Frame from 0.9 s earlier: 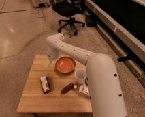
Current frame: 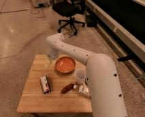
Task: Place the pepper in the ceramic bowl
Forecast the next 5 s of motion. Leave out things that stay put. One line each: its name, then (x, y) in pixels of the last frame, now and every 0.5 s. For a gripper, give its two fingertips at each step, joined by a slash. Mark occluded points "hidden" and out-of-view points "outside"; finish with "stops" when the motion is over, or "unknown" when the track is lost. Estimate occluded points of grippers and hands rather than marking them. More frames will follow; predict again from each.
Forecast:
dark red pepper: (68, 89) (68, 89) (68, 89) (68, 89) (68, 89) (68, 89) (67, 89) (67, 89) (63, 87) (60, 78) (64, 69)
robot's right gripper: (56, 61)/(46, 69) (56, 61)/(46, 69) (56, 61)/(46, 69) (57, 62)/(48, 71) (63, 72)/(58, 84) (66, 78)/(64, 91) (69, 78)/(68, 92) (70, 82)/(70, 93) (68, 85)/(68, 87) (64, 78)/(64, 78) (68, 69)/(68, 70)

